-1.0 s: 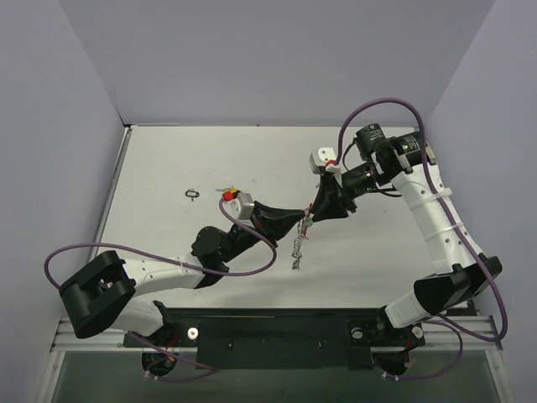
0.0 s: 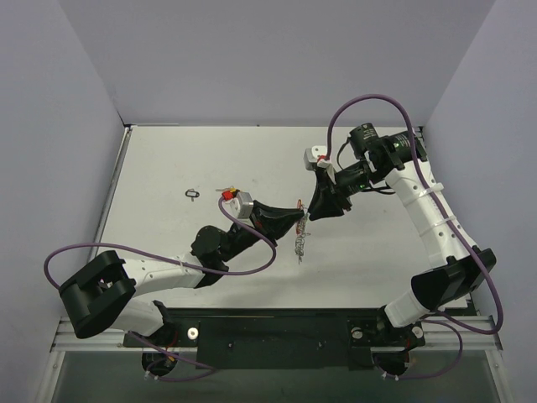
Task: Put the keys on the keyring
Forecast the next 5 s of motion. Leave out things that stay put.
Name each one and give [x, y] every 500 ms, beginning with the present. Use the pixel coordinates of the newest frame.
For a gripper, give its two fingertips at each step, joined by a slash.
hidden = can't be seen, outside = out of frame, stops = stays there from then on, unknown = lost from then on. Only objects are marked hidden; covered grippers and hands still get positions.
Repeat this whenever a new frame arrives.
red-handled keyring with keys: [300, 231] [301, 232] [301, 233] [300, 230] [300, 239] [314, 230] [329, 226] [347, 213] [364, 205] [370, 217] [370, 228]
robot's left gripper: [303, 211]/[303, 211] [303, 211]/[303, 211] [304, 212]/[304, 212] [304, 212]/[304, 212] [301, 213]/[301, 214] [289, 206]/[293, 213] [273, 206]/[283, 220] [260, 209]/[273, 223] [252, 212]/[266, 225] [250, 214]/[265, 226] [230, 194]/[246, 198]
robot's right gripper: [309, 218]/[308, 212] [308, 217]/[307, 212] [307, 218]/[305, 212] [306, 216]/[305, 214] [307, 218]/[307, 216] [318, 210]/[318, 208] [341, 204]/[341, 201] [362, 194]/[363, 191] [382, 191]/[384, 190] [387, 231]/[389, 230] [394, 228]/[403, 223]

